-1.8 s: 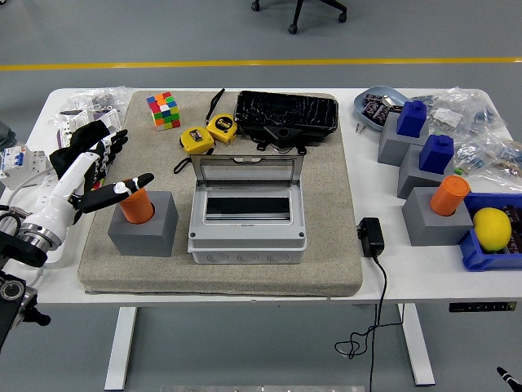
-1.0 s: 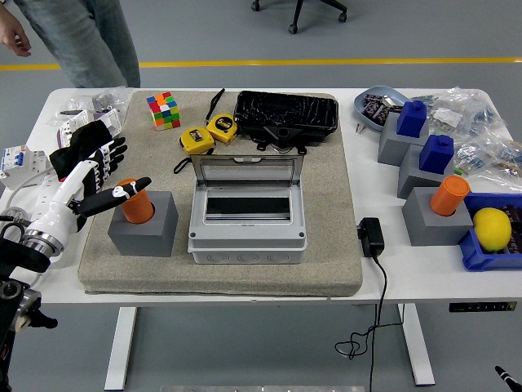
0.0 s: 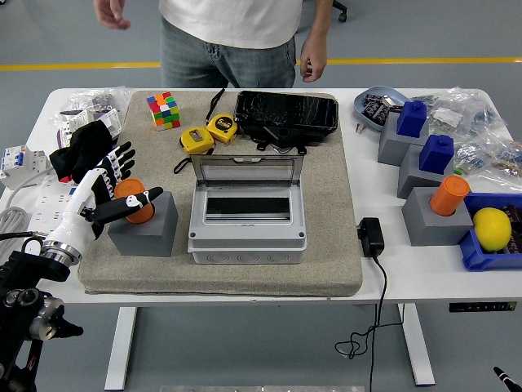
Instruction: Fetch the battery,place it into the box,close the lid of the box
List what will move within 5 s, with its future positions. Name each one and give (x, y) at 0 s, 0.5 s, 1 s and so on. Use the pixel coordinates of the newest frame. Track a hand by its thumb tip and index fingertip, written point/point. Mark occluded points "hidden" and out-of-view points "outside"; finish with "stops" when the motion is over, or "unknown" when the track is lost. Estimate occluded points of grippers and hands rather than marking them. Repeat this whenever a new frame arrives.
orange cylindrical battery: (135, 202) (135, 202) (135, 202) (136, 202) (137, 203) (135, 206) (131, 207) (126, 203) (107, 178) (167, 162) (247, 212)
left robot hand: (161, 190)/(130, 145) (164, 193)/(141, 155) (168, 195)/(152, 169) (172, 196)/(158, 182) (174, 198)/(161, 186) (174, 198)/(153, 185) (174, 197)/(148, 191) (166, 184)/(139, 180) (150, 154)/(118, 152) (228, 165)/(190, 152) (312, 238)/(275, 180)
right robot hand: (495, 369)/(520, 380) (496, 368)/(520, 379) (496, 367)/(520, 378) (496, 367)/(520, 378) (496, 367)/(520, 378) (497, 367)/(520, 379) (497, 366)/(520, 377) (497, 366)/(520, 377) (497, 365)/(520, 376) (499, 364)/(520, 376) (501, 360)/(520, 372)
human hand on the left: (120, 20)/(128, 25) outside outside outside outside (177, 47)/(175, 53) (193, 56)/(191, 60) (193, 56)/(191, 60) (193, 53)/(192, 57) (193, 44)/(193, 48) (193, 29)/(194, 33)
human hand on the right: (303, 73)/(306, 80) (318, 71)/(319, 78) (331, 70)/(330, 77) (331, 70)/(330, 77) (330, 70)/(329, 77) (329, 73)/(329, 80) (329, 78)/(329, 84) (328, 76)/(329, 82) (329, 55)/(333, 65) (246, 128)/(258, 134) (240, 161)/(252, 170)

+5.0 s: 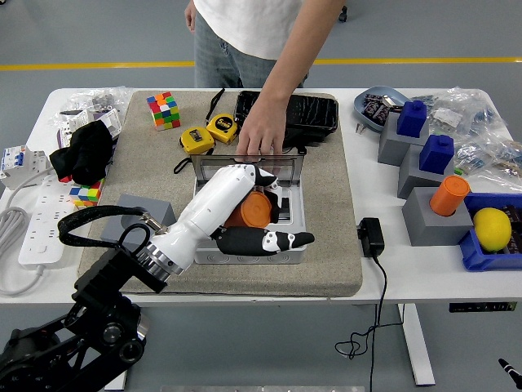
orange cylindrical battery: (247, 212) (269, 216) (273, 206) (268, 201) (263, 200) (263, 199) (263, 206) (264, 215) stops
left robot hand: (312, 238)/(275, 180) (329, 244)/(299, 189) (331, 229)/(302, 178) (322, 222)/(294, 176) (314, 220)/(288, 177) (313, 217)/(287, 174) (313, 221)/(298, 180) (324, 241)/(319, 201) (296, 164)/(305, 138) (251, 58)/(264, 50) (265, 119)/(246, 86)
human hand on the left: (193, 29)/(194, 33) (184, 33)/(184, 37) stops
human hand on the right: (240, 161)/(252, 170) (240, 170)/(254, 173) (240, 166)/(254, 173) (240, 167)/(254, 173) (241, 169)/(254, 173) stops

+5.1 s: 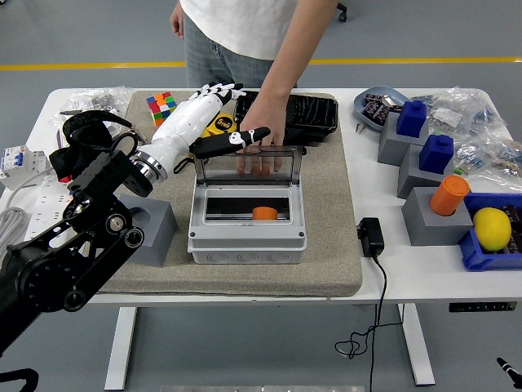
tinted transparent box lid: (247, 165) (247, 165) (248, 173) (251, 185) (249, 203) stops
left robot hand: (268, 131)/(244, 93) (262, 166)/(240, 138) (273, 190)/(250, 163) (285, 211)/(263, 181) (293, 216)/(272, 187) (220, 96)/(228, 86) (113, 87)/(118, 79) (71, 103)/(58, 87) (96, 129)/(64, 123) (98, 132)/(62, 132) (96, 132)/(60, 130)
right robot hand: (498, 359)/(520, 372) (499, 361)/(520, 373) (499, 362)/(520, 374) (500, 360)/(520, 372) (499, 360)/(520, 372) (496, 362)/(520, 374) (495, 372)/(520, 384) outside outside outside outside
human hand on the left: (181, 33)/(182, 38) (181, 33)/(182, 38) (181, 33)/(182, 38) (183, 33)/(184, 38) (170, 24)/(171, 29) outside outside outside outside outside outside
human hand on the right: (241, 171)/(256, 173) (241, 171)/(256, 173) (241, 171)/(256, 173) (244, 172)/(257, 175) (243, 169)/(257, 174) (192, 71)/(206, 79) outside outside outside outside outside

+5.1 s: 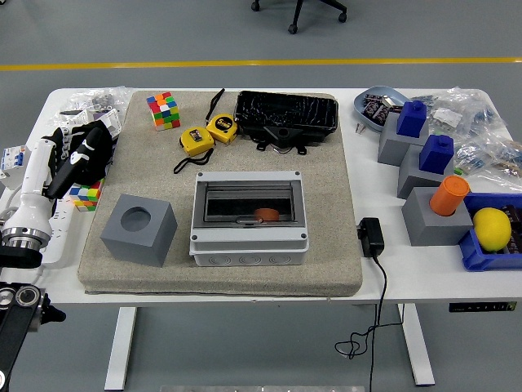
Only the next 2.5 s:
left robot hand: (95, 131)/(60, 130) (95, 123)/(51, 116) (99, 123)/(53, 114) (101, 124)/(55, 115) (102, 127)/(55, 118) (97, 124)/(51, 114)

